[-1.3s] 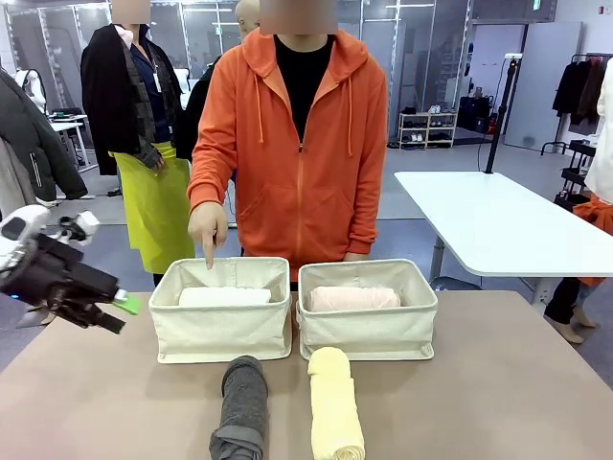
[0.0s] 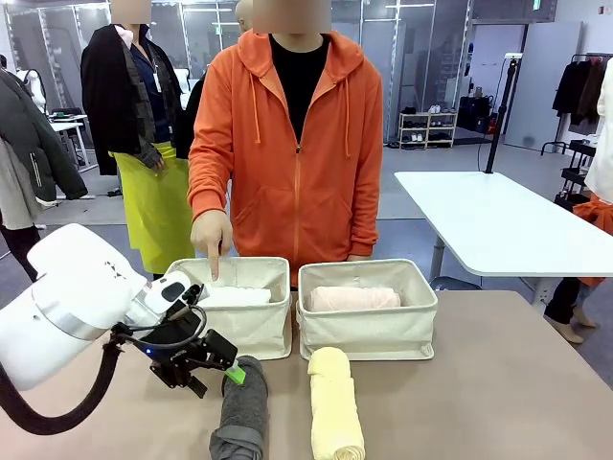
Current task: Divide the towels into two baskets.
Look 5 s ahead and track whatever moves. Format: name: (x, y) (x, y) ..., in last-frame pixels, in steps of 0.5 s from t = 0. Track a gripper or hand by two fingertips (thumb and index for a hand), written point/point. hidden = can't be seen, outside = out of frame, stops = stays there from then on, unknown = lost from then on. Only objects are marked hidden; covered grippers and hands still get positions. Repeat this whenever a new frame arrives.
rolled dark gray towel: (241, 413) (242, 413) (243, 413) (243, 413) (223, 375) (202, 341) (187, 321) (188, 298) (199, 264) (211, 271) (226, 281)
hand on the left: (223, 255)/(215, 280) (223, 256)/(213, 281) (223, 256)/(212, 282) (223, 257)/(211, 283) (224, 256)/(211, 282) (224, 256)/(212, 282) (225, 256)/(214, 282) (226, 257)/(215, 282) (227, 256)/(216, 282) (233, 241)/(223, 261) (239, 263)/(231, 276)
robot's left gripper: (244, 378)/(209, 390) (257, 392)/(221, 408) (259, 411)/(231, 422) (257, 414)/(245, 419) (255, 396)/(241, 401) (200, 337)/(193, 334) (191, 334)/(186, 329) (186, 303)/(183, 292) (190, 265)/(193, 253) (201, 277)/(207, 265) (215, 289)/(223, 272)

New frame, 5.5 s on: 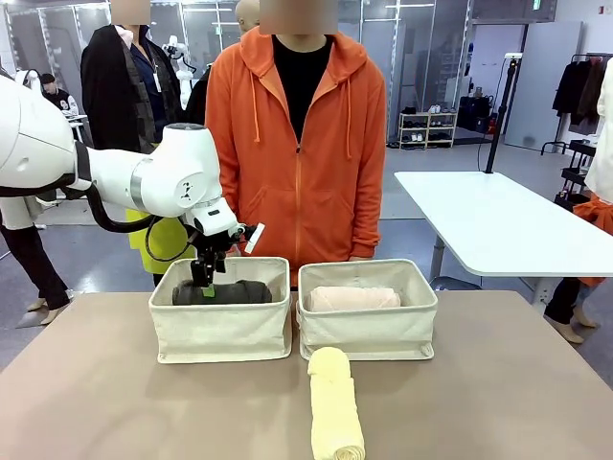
hand on the left: (239, 265)/(232, 279) (238, 265)/(232, 279) (238, 265)/(232, 279) (239, 265)/(232, 279) (239, 267)/(232, 280) (243, 267)/(236, 280) (248, 267)/(241, 280) (245, 257)/(236, 271) (230, 232)/(216, 249) (233, 242)/(219, 264) (232, 241)/(220, 264)
hand on the right: (350, 273)/(355, 286) (348, 272)/(353, 285) (346, 271)/(352, 284) (345, 271)/(351, 284) (346, 271)/(351, 284) (348, 271)/(354, 283) (352, 270)/(357, 282) (362, 269)/(368, 281) (384, 268)/(390, 281) (383, 265)/(388, 277) (376, 267)/(382, 279)
robot's left gripper: (211, 292)/(223, 271) (212, 290)/(224, 265) (212, 290)/(224, 266) (212, 290)/(224, 266) (206, 280)/(216, 259) (108, 282)/(125, 276) outside outside outside stops
robot's right gripper: outside outside outside outside outside outside outside outside outside outside (607, 348)/(609, 323)

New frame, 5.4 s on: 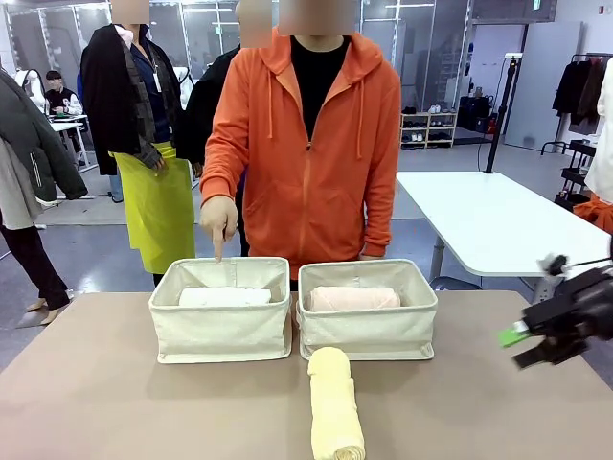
rolled yellow towel: (335, 407) (335, 407) (335, 407) (335, 407) (332, 408) (329, 408) (327, 408) (327, 408) (328, 389) (313, 324) (267, 277)
hand on the left: (228, 239)/(218, 263) (228, 241)/(218, 266) (227, 243)/(218, 269) stops
robot's right gripper: (513, 365)/(499, 343) (434, 363)/(408, 344) (391, 387)/(355, 370) (367, 397)/(330, 382) (347, 409)/(310, 394) (334, 414)/(309, 407) (327, 413)/(311, 408) (327, 412)/(312, 408) (329, 394)/(314, 395) (321, 313)/(309, 322) (269, 260)/(263, 274)

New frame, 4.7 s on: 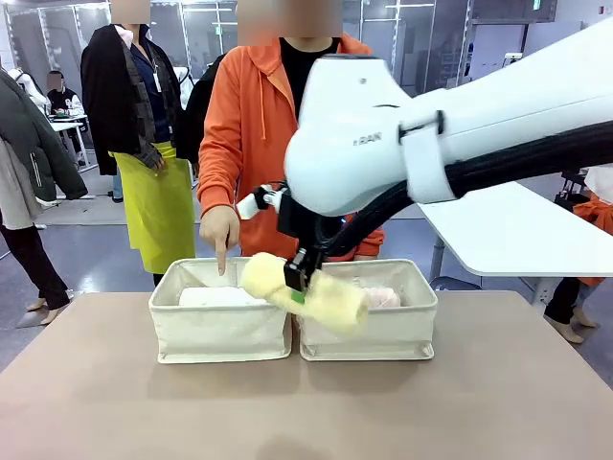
rolled yellow towel: (305, 293) (241, 266) (230, 267) (230, 276) (229, 290) stops
hand on the left: (232, 246)/(221, 275) (231, 244)/(221, 270) outside outside outside outside outside outside (231, 266)/(226, 279) stops
hand on the right: (353, 272)/(359, 285) (351, 272)/(357, 285) (348, 273)/(353, 286) outside outside outside outside outside outside (336, 268)/(341, 281) (337, 269)/(343, 281)
robot's right gripper: (305, 284)/(296, 295) (245, 256)/(241, 270) (228, 258)/(226, 272) (229, 265)/(227, 282) (230, 262)/(225, 286) (231, 253)/(224, 286) (232, 253)/(224, 286) (232, 253)/(224, 286) (239, 238)/(231, 271) (287, 213)/(266, 241) (287, 213)/(266, 241)

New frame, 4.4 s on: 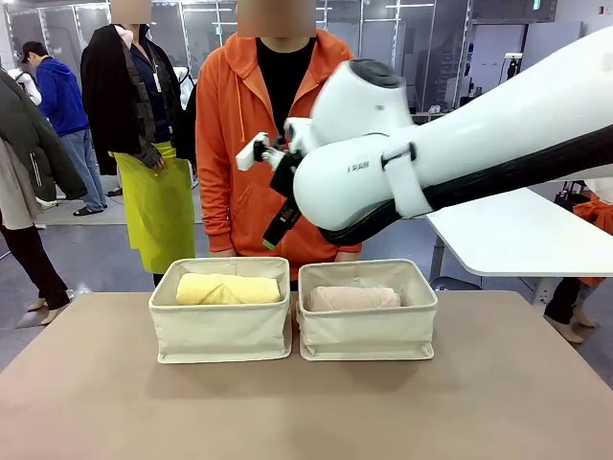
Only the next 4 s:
robot's right gripper: (284, 212)/(263, 241) (287, 213)/(266, 241) (292, 215)/(268, 242) (320, 222)/(291, 238) (429, 231)/(402, 221) (565, 265)/(558, 228) outside outside outside

